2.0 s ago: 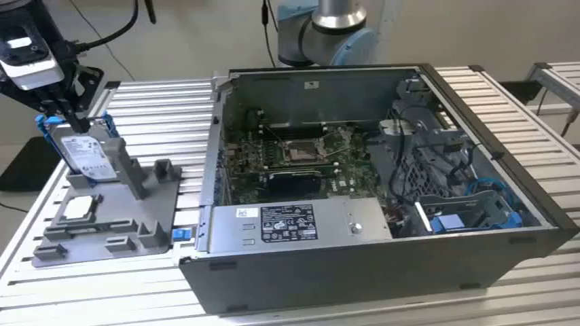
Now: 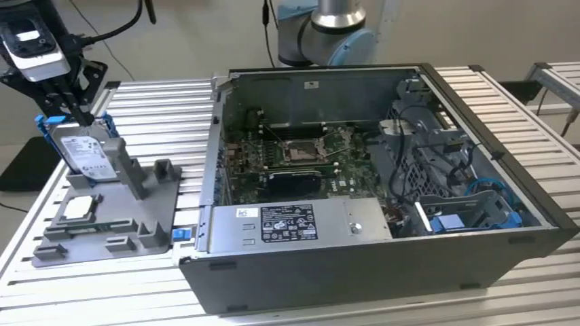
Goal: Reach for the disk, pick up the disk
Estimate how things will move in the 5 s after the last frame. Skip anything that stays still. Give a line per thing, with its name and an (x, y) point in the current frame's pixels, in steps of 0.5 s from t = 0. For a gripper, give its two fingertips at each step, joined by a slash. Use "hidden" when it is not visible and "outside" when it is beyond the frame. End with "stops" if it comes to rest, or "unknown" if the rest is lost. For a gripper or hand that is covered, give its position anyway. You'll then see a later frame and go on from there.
gripper: (86, 127)/(86, 127) (90, 119)/(90, 119) (88, 113)/(88, 113) (78, 112)/(78, 112) (67, 113)/(67, 113) (58, 113)/(58, 113) (52, 113)/(52, 113) stops

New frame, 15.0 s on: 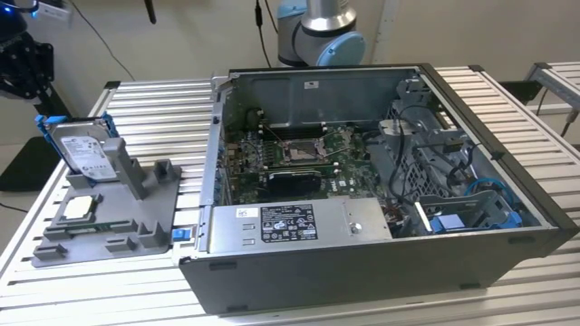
gripper: (47, 118)/(47, 118) (48, 118)/(48, 118) (48, 118)/(48, 118) (48, 118)/(48, 118) (57, 97)/(28, 127) (57, 97)/(28, 127) (57, 97)/(28, 127) (57, 97)/(28, 127) (58, 97)/(29, 128) (59, 98)/(32, 129) (60, 100)/(34, 131)

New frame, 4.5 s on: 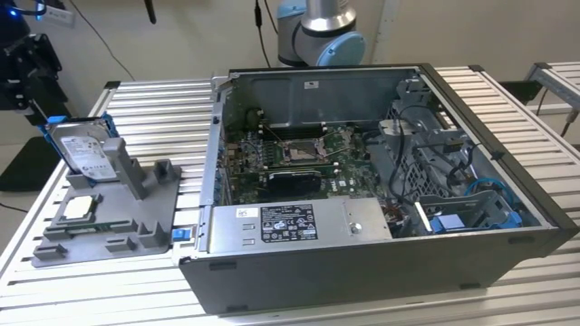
gripper: (59, 98)/(32, 129) (60, 100)/(34, 131) (60, 101)/(35, 132) (61, 103)/(38, 135) (64, 107)/(41, 138) (67, 110)/(46, 142) (70, 113)/(50, 145) (73, 117)/(54, 148) (75, 120)/(58, 152) (77, 124)/(61, 155) (80, 126)/(64, 158)

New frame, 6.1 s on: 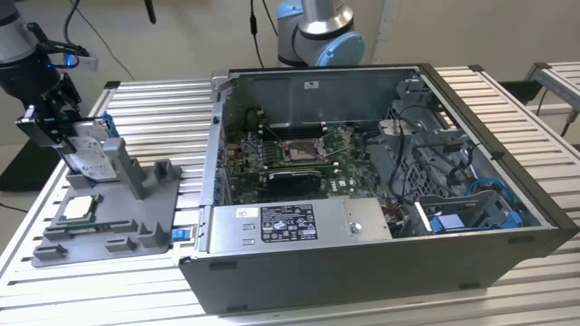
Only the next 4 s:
gripper: (80, 126)/(65, 158) (80, 125)/(66, 158) (81, 125)/(67, 158) (81, 125)/(68, 158) (81, 133)/(72, 154) (79, 146)/(79, 146) stops

